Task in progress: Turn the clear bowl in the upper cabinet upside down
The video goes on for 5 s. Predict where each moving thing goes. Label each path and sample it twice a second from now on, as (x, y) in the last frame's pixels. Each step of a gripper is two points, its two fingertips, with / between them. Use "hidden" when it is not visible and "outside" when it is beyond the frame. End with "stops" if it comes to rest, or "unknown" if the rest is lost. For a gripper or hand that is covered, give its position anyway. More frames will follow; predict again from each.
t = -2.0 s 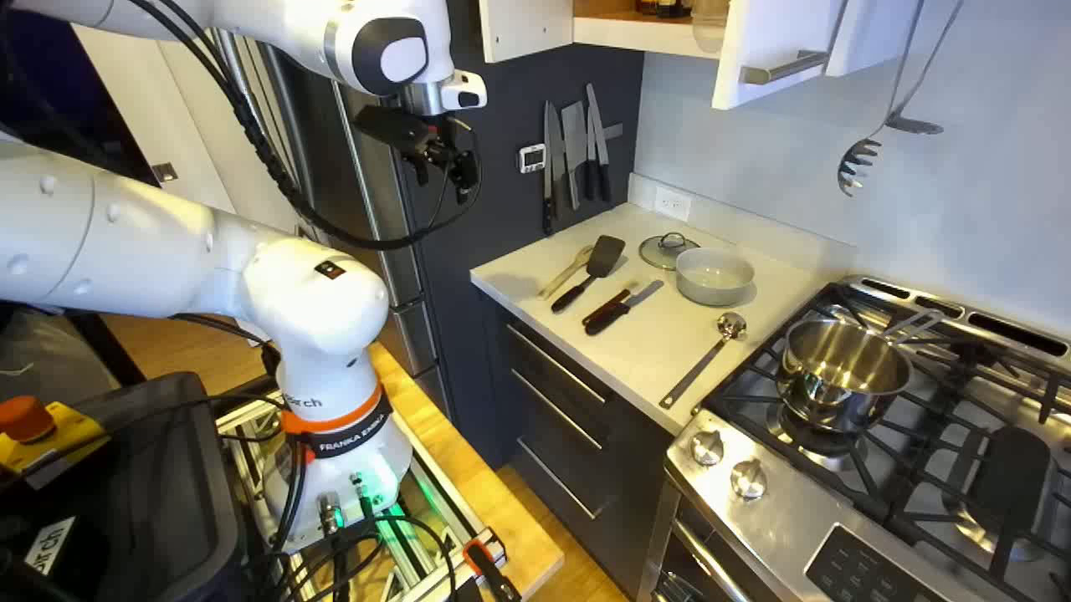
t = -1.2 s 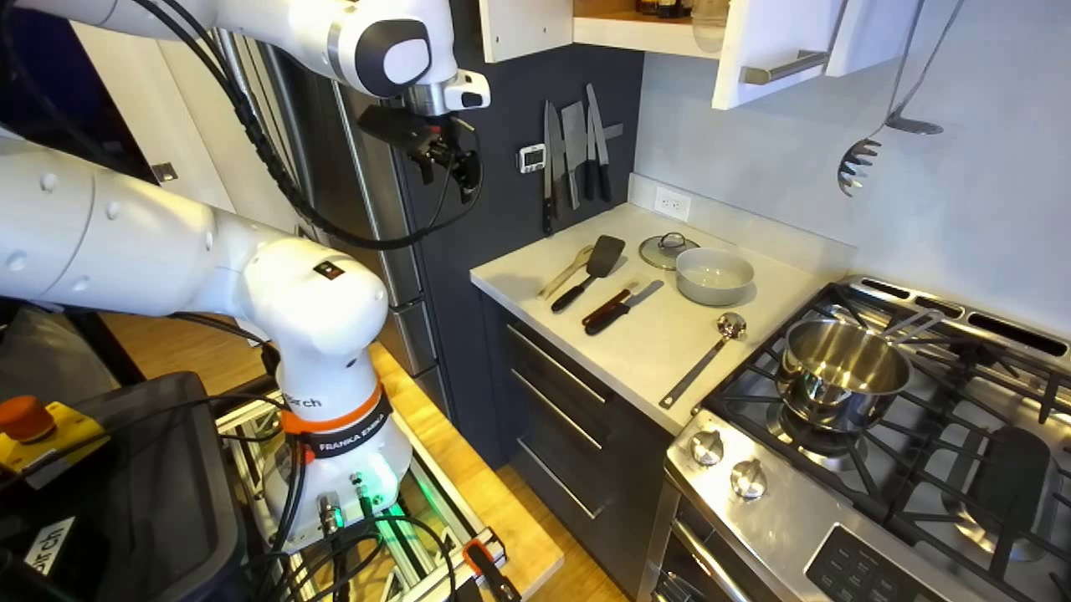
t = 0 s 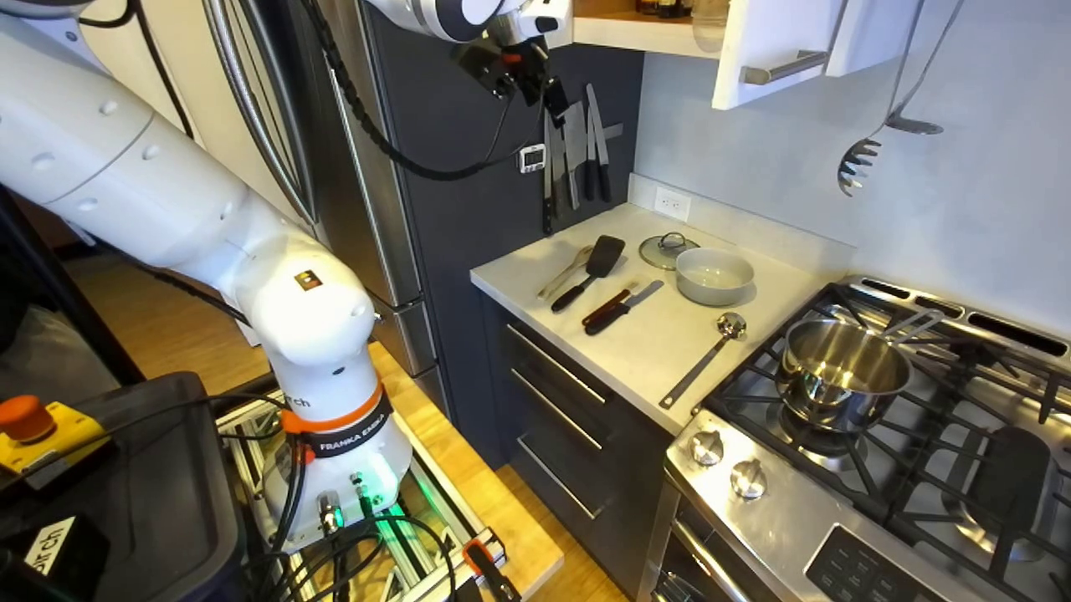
gripper: (560, 126)/(534, 107) (581, 113)/(562, 85) (615, 79)/(606, 38) (638, 56)/(638, 5) (638, 50)/outside (654, 1)/outside (661, 10)/outside (663, 9)/outside (680, 31)/outside (694, 14)/outside (705, 30)/outside

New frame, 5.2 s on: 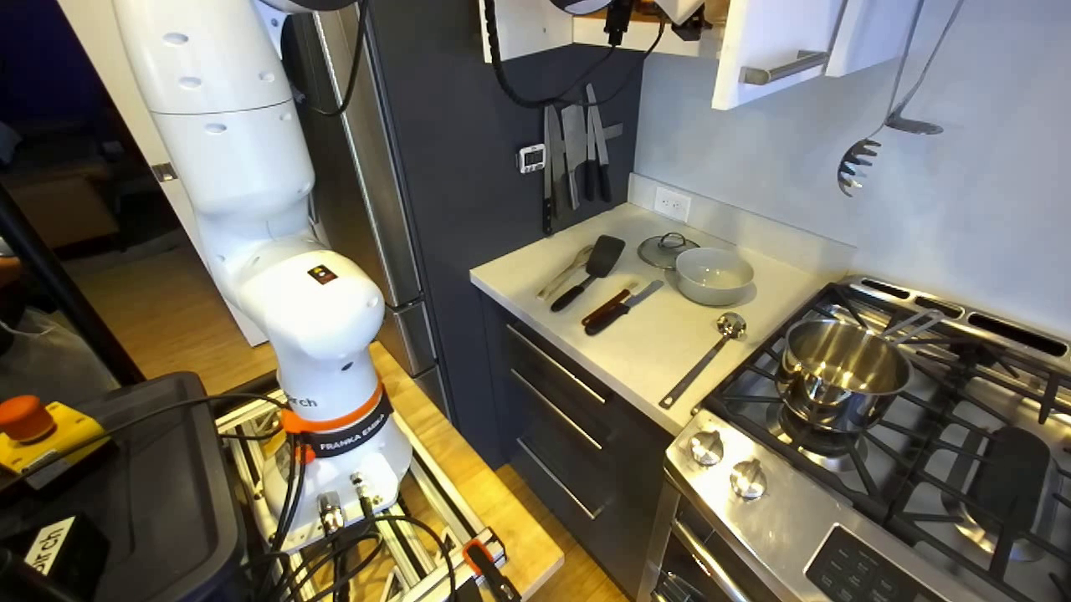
clear bowl: (716, 23) (716, 23) (716, 23) (716, 23) (717, 20) (719, 18) (719, 12) (717, 1) hidden hidden hidden
gripper: (707, 25)/outside (705, 24)/outside (710, 31)/outside (708, 31)/outside (712, 32)/outside (716, 28)/outside (722, 19)/outside outside outside outside outside

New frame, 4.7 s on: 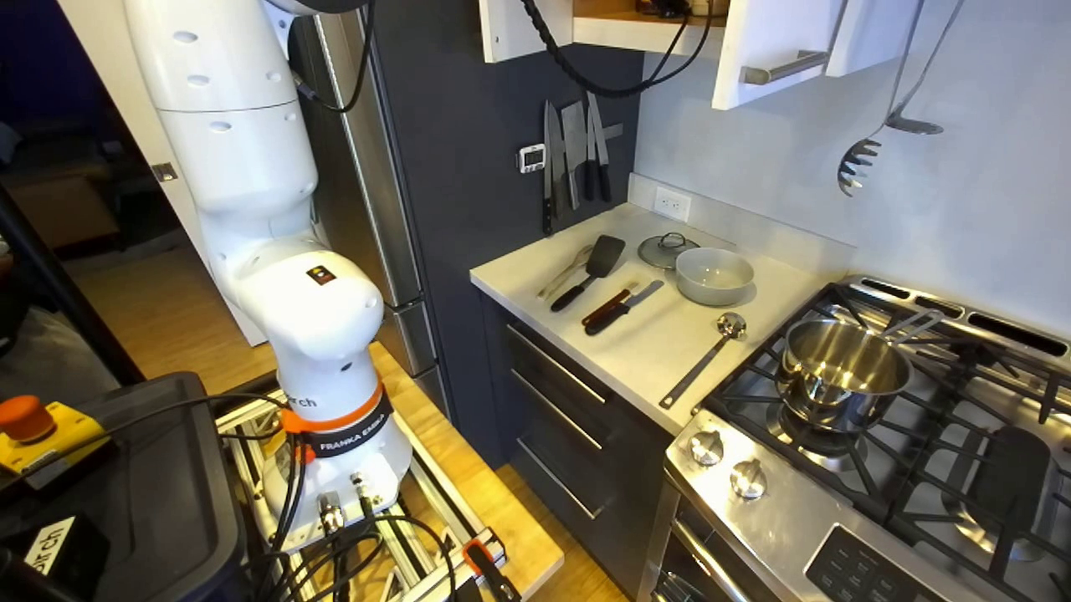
gripper: outside outside outside outside outside outside outside outside outside outside outside/(693, 8)

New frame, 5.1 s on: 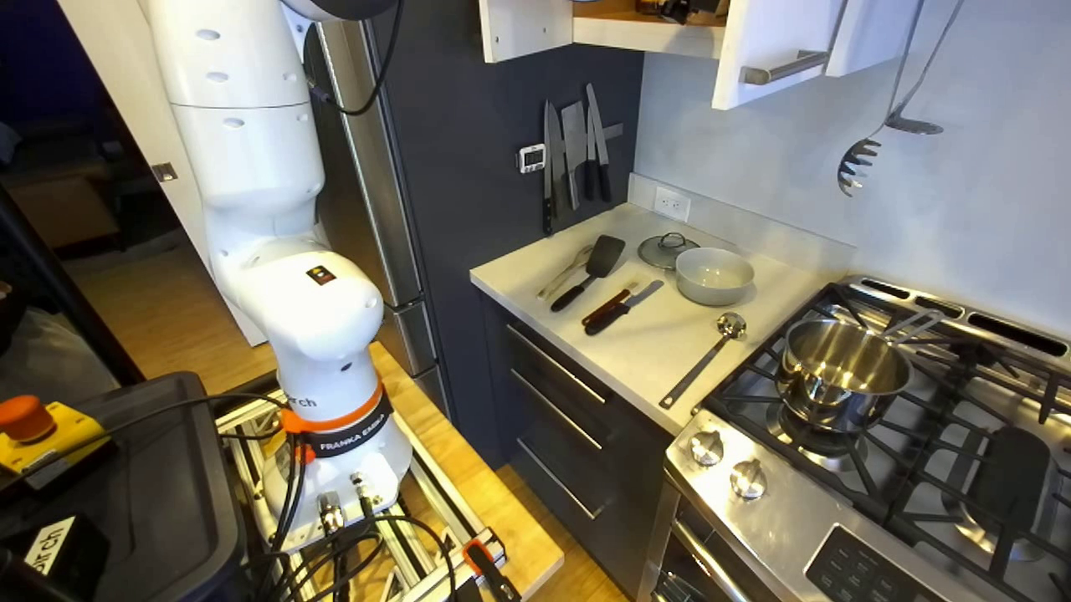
gripper: outside/(693, 9) outside/(696, 16) outside/(704, 39) outside/(705, 26) outside/(707, 11) outside/(705, 20) outside/(703, 23) outside/(701, 32) outside/(706, 16) outside/(701, 15) outside

